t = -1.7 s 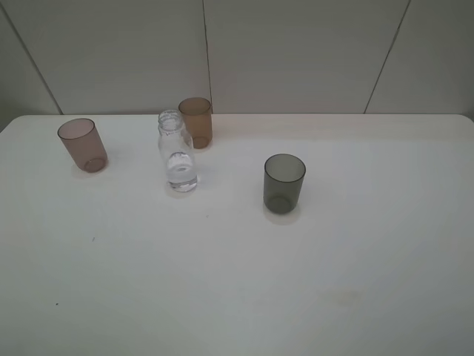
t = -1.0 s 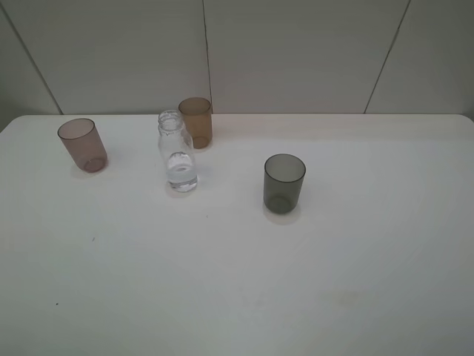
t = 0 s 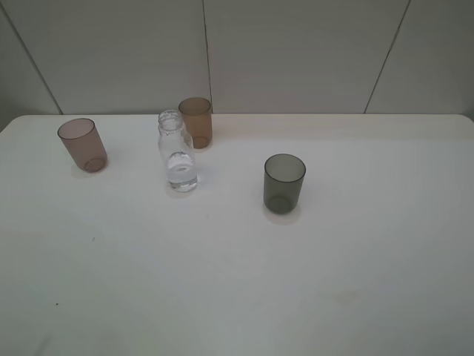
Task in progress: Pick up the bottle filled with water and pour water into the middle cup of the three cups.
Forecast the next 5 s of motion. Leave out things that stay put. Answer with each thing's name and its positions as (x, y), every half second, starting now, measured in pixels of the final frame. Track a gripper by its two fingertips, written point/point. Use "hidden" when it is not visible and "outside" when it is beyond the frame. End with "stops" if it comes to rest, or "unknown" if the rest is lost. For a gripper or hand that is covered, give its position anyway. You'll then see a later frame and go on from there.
clear plastic bottle: (177, 151) (177, 151) (177, 151) (177, 151) (177, 151) (177, 151) (177, 151) (179, 151) (180, 151) (180, 146) (179, 123)
black robot gripper: outside outside (96, 167)/(144, 188) (109, 157)/(158, 174) (124, 168)/(174, 182) (137, 152)/(188, 163) (149, 146)/(200, 156) (158, 147)/(203, 155) (164, 148)/(202, 154) (164, 144)/(201, 150) (164, 122)/(199, 130)

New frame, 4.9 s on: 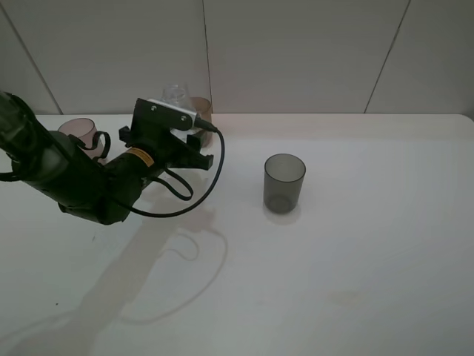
clear plastic bottle: (181, 127) (172, 112) (162, 99) (152, 96) (141, 93) (139, 92) (137, 90) (138, 92) (141, 92) (140, 90) (138, 86)
black robot gripper: (165, 128)/(201, 134) (158, 103)/(190, 116) (152, 83)/(178, 102) (146, 77)/(165, 100) (141, 71)/(152, 98) (141, 72)/(148, 99) (141, 73)/(144, 101) (144, 76)/(143, 103) (147, 76)/(145, 103) (147, 74)/(143, 101) (146, 71)/(141, 99)

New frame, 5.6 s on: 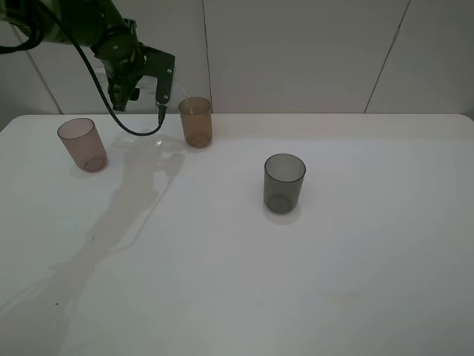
clear plastic bottle: (135, 81) (135, 79) (134, 77) (133, 75) (134, 75) (134, 75) (134, 73) (135, 71) (136, 70) stops
black robot gripper: (145, 68)/(138, 95) (145, 66)/(137, 93) (145, 65)/(136, 92) (145, 64)/(134, 91) (145, 65)/(134, 91) (145, 65)/(134, 92) (146, 64)/(134, 90) (148, 62)/(135, 87) (150, 61)/(136, 86) (150, 61)/(136, 86) (149, 59)/(134, 83)

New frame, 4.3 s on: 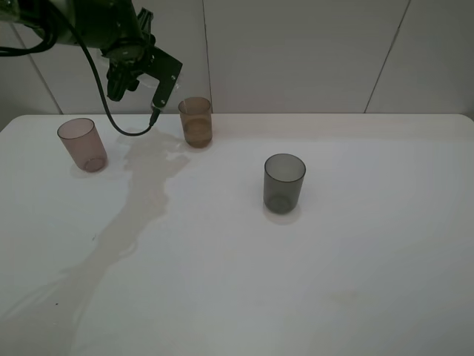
clear plastic bottle: (138, 70) (136, 68) (134, 66) (135, 62) (138, 56) (148, 78) (165, 134) (170, 147) (171, 154) (169, 161) (165, 165)
black robot gripper: (151, 62)/(137, 87) (149, 60)/(135, 84) (148, 57)/(132, 82) (144, 53)/(138, 76) (139, 44)/(153, 65) (142, 70)/(170, 88) (154, 134)/(189, 150) (157, 144)/(196, 161) (157, 149)/(199, 167) (151, 145)/(200, 165) (147, 104)/(196, 121)

